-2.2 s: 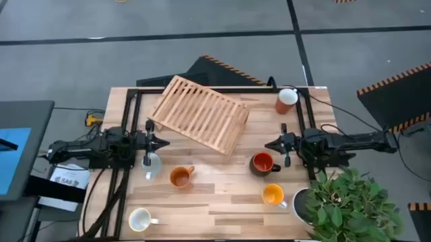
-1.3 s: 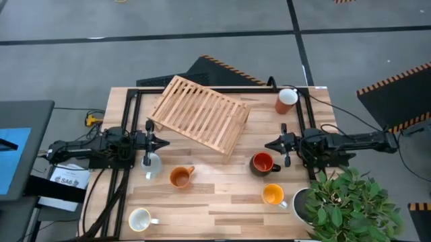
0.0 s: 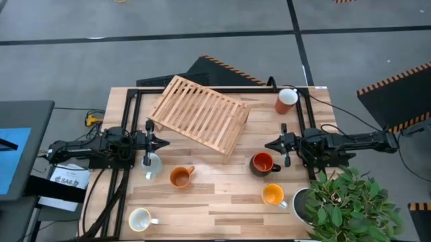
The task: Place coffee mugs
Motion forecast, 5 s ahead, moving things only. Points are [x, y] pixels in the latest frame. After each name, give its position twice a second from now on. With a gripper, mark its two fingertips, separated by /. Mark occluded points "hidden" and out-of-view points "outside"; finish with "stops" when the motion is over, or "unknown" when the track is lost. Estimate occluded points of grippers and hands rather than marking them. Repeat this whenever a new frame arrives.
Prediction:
robot's right gripper: [265, 146]/[265, 145] [265, 146]/[265, 145] [265, 146]/[265, 145] [265, 146]/[265, 145] [265, 146]/[265, 145] [265, 146]/[265, 145] [265, 146]/[265, 145] [265, 146]/[265, 145] [265, 146]/[265, 145] [265, 146]/[265, 145] [280, 133]/[279, 132]

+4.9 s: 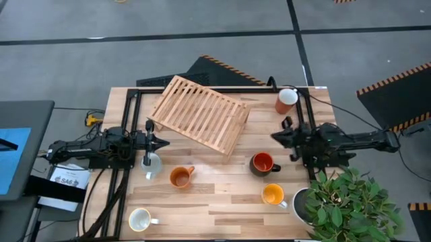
terracotta mug with white interior: [286, 101] [286, 101] [286, 101] hidden hidden hidden [264, 97] [246, 100] hidden hidden hidden
robot's right gripper: [271, 136]/[271, 135] [259, 106]/[260, 104] [274, 104]/[284, 100] [277, 104]/[286, 101] [276, 106]/[285, 102] [283, 105]/[284, 104] [260, 101]/[261, 100] [241, 112]/[241, 110] [238, 115]/[238, 114] [235, 112]/[236, 111] [233, 112]/[234, 109]

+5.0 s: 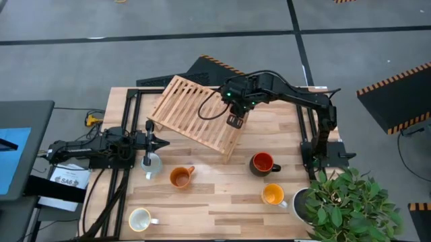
black mug with red interior: [263, 164] [263, 164] [263, 164] [263, 164] [263, 164] [263, 164] [263, 164] [263, 164] [264, 163] [254, 157] [228, 143]
robot's right gripper: [233, 112]/[234, 109] [230, 114]/[233, 106] [229, 104]/[233, 95] [244, 144]/[244, 132] [257, 154]/[258, 142] [267, 157]/[269, 147] [264, 158]/[267, 148] [263, 160]/[265, 151] [267, 155]/[267, 154] [254, 152]/[254, 151] [233, 131]/[234, 130]

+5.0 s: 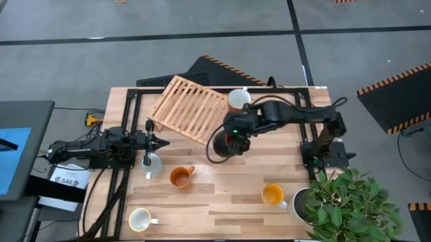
black mug with red interior: [228, 143] [228, 138] [229, 134] [229, 132] stops
robot's left gripper: [170, 143]/[170, 143] [170, 143]/[170, 143] [170, 143]/[170, 143] [170, 143]/[170, 143] [170, 143]/[170, 143] [170, 143]/[170, 143] [170, 143]/[170, 143] [170, 142]/[170, 142] [170, 142]/[170, 142] [164, 137]/[164, 137] [168, 139]/[166, 146]
robot's right gripper: [233, 131]/[234, 130] [236, 124]/[237, 123] [231, 123]/[232, 120] [227, 120]/[229, 116] [226, 118]/[229, 108] [232, 110]/[235, 99] [251, 119]/[255, 108] [259, 127]/[262, 116] [257, 132]/[260, 121] stops

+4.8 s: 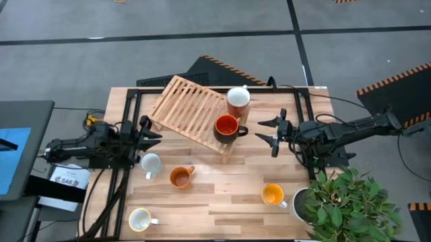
orange-brown mug: [181, 177] [181, 177] [181, 177] [182, 172] [187, 145] [192, 118] [198, 102] [204, 101] [210, 100] [213, 99] [213, 99]
robot's left gripper: [162, 136]/[161, 140] [179, 160]/[175, 170] [182, 164]/[182, 174] [180, 165]/[181, 174] [177, 166]/[177, 167] [179, 113]/[179, 113] [198, 91]/[198, 91] [207, 94]/[207, 94] [208, 93]/[208, 94] [208, 87]/[210, 92] [203, 74]/[206, 80]

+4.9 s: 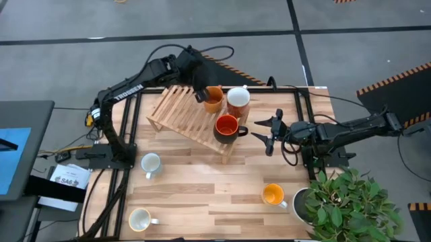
robot's left gripper: [205, 76]/[208, 81] [188, 83]/[190, 88] [175, 130]/[175, 135] [164, 164]/[165, 169] [159, 166]/[160, 172] [157, 163]/[160, 172] [157, 164]/[161, 172] [156, 164]/[161, 171] [158, 169]/[159, 170] [171, 141]/[171, 141] [196, 131]/[196, 131]

